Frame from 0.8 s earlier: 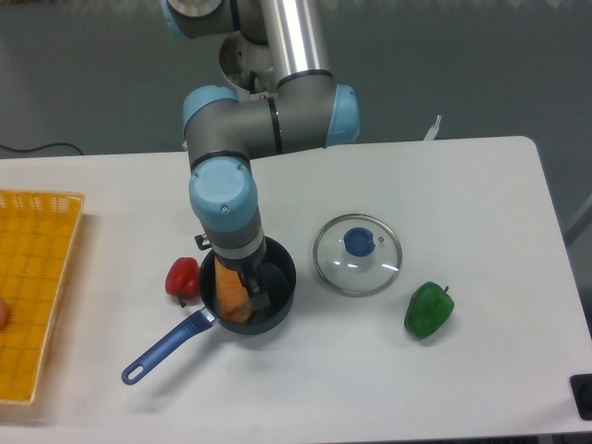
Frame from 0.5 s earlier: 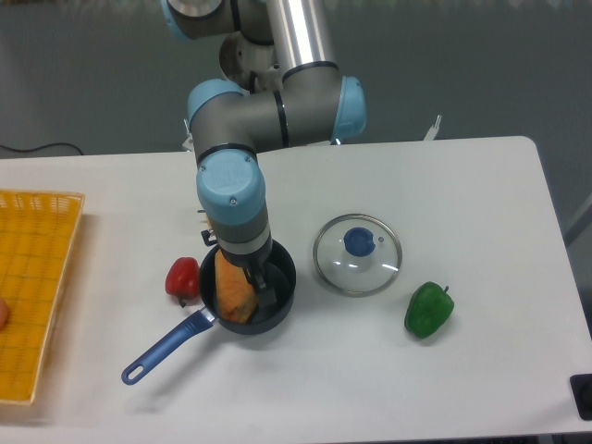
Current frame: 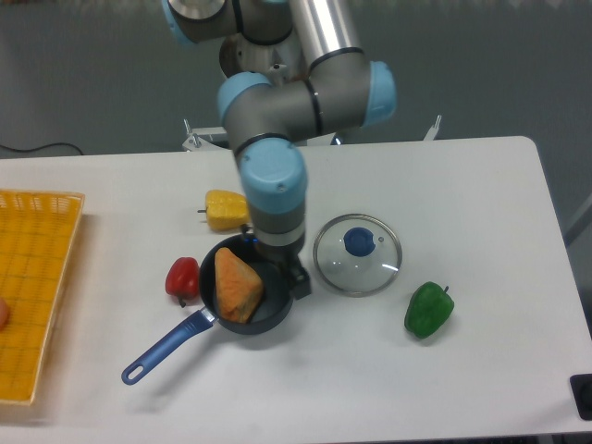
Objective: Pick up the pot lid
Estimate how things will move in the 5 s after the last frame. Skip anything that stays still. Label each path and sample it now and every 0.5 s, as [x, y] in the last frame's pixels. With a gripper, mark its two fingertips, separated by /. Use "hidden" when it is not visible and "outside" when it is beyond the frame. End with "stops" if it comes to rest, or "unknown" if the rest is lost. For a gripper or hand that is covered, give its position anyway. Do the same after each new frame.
gripper: [291, 289]/[268, 245] [332, 285]/[305, 244] [355, 271]/[333, 229] [356, 263]/[341, 219] [361, 265]/[347, 223] [372, 270]/[359, 227] [366, 265]/[355, 223] [366, 264]/[354, 222] [361, 264]/[351, 225] [362, 262]/[353, 227] [361, 259]/[354, 230]

